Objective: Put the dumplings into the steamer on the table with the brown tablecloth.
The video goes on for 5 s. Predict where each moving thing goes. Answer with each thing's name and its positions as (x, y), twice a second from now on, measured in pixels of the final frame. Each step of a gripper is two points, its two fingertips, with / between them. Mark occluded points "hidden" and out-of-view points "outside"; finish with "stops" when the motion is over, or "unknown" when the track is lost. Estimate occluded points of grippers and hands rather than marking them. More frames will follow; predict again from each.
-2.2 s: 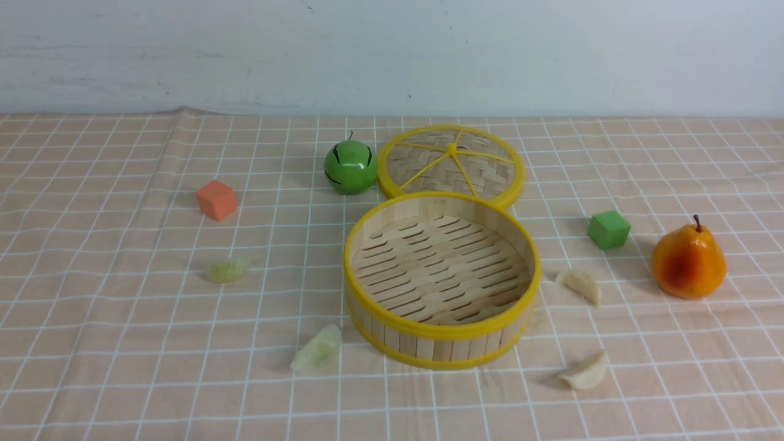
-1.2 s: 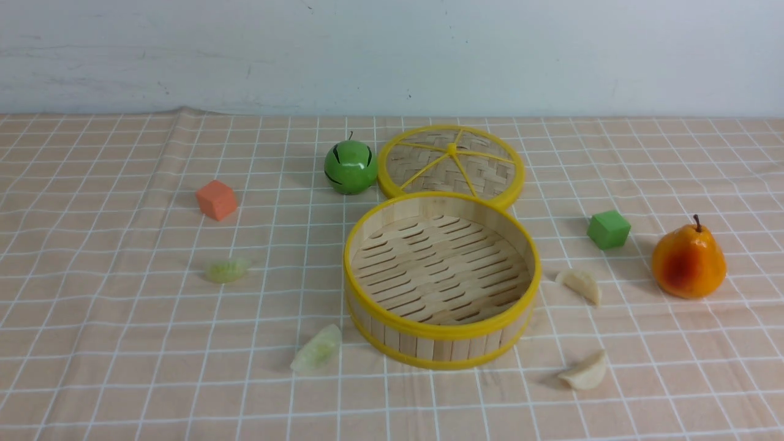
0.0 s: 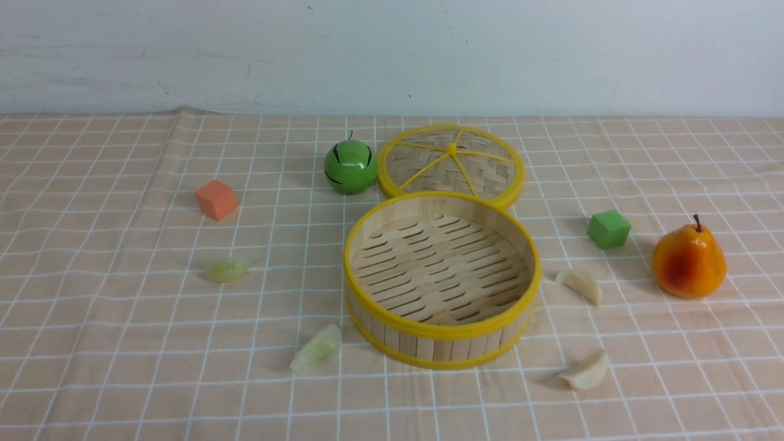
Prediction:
pale green dumpling: (317, 350) (317, 350) (317, 350) (317, 350) (315, 348) hidden (412, 190) hidden hidden (403, 255) (403, 255)
robot's left gripper: outside outside (174, 326)/(174, 326) (308, 308)/(311, 309) (312, 331)/(345, 348) (309, 331)/(328, 341) (398, 221)/(420, 221) (376, 234)/(419, 239) (222, 199)/(264, 211) (212, 239)/(239, 251) (235, 254)/(261, 267)
robot's right gripper: outside outside (758, 310)/(758, 310) (635, 391)/(636, 391) (602, 395)/(603, 394) (600, 391)/(602, 389) (595, 377)/(598, 375) (595, 380)/(599, 378) stops

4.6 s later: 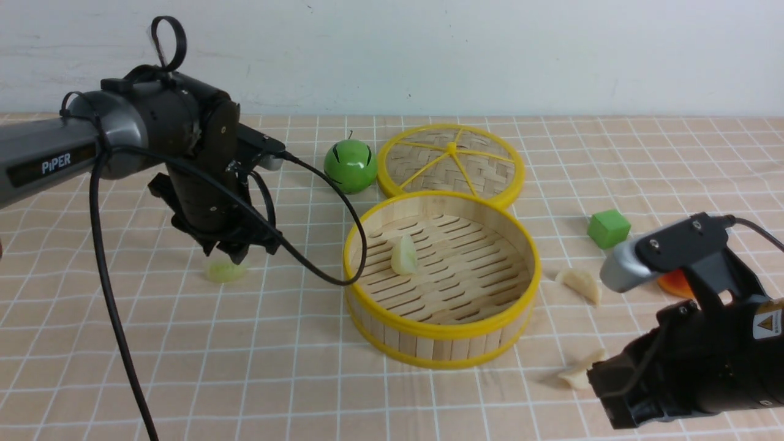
pale green dumpling: (227, 269) (223, 274) (213, 284) (229, 278) (294, 284) (359, 290) (398, 293) (394, 292) stops
robot's left gripper: (220, 241)/(246, 253) (232, 255)/(257, 266) (232, 259)/(232, 259) (243, 248)/(243, 248) (347, 203)/(347, 203) (423, 250)/(423, 250) (397, 274)/(419, 270) (367, 255)/(392, 256) (355, 239)/(369, 242) (263, 50)/(276, 51) outside
robot's right gripper: (592, 383)/(597, 380) (592, 383)/(597, 380) (591, 384)/(597, 380) (591, 384)/(598, 380) (589, 381)/(597, 377) (588, 378)/(597, 374) (588, 379)/(597, 373) (588, 380)/(597, 375) (588, 380)/(598, 374) (629, 307)/(647, 307) (566, 275)/(601, 266)

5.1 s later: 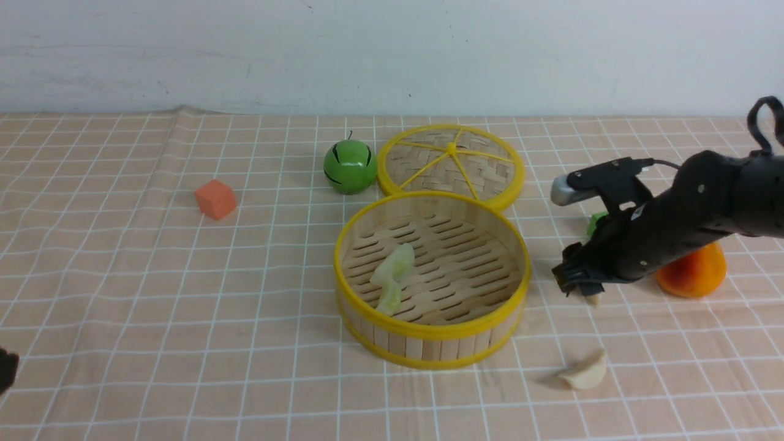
white dumpling: (581, 285) (557, 276) (478, 213) (435, 274) stops
white dumpling: (584, 372) (584, 372) (584, 372) (583, 372) (578, 370) (572, 369) (571, 347) (575, 339) (573, 344) hidden hidden
robot's left gripper: (5, 361)/(5, 361) (15, 393)/(15, 393) (30, 351)/(30, 351) (31, 349)/(31, 349) (34, 338)/(35, 338) (61, 340)/(63, 341) stops
robot's right gripper: (559, 285)/(591, 273) (560, 279)/(574, 273) (442, 203)/(456, 199) (410, 272)/(438, 259) (535, 244)/(573, 243) (572, 375)/(613, 381) (575, 349)/(594, 351) (588, 341)/(590, 340) (559, 344)/(592, 328) (561, 343)/(573, 333) (475, 265)/(487, 257)

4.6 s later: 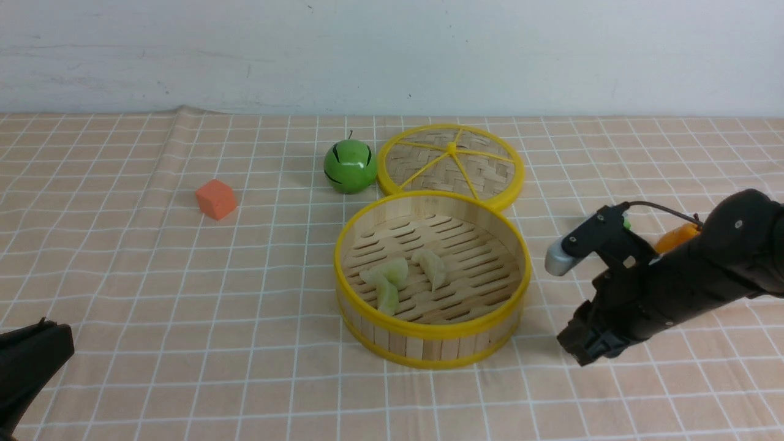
robot's right gripper: (562, 345)/(573, 335) (441, 266)/(453, 257) (404, 294)/(420, 280) (415, 231)/(447, 210) (456, 281)/(456, 281) outside outside outside outside outside outside

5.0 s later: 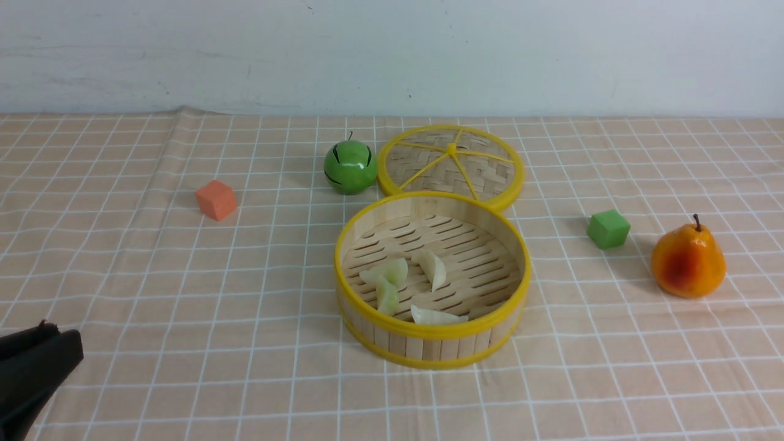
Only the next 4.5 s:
robot's left gripper: (58, 338)/(76, 344) outside/(6, 395) outside outside stops

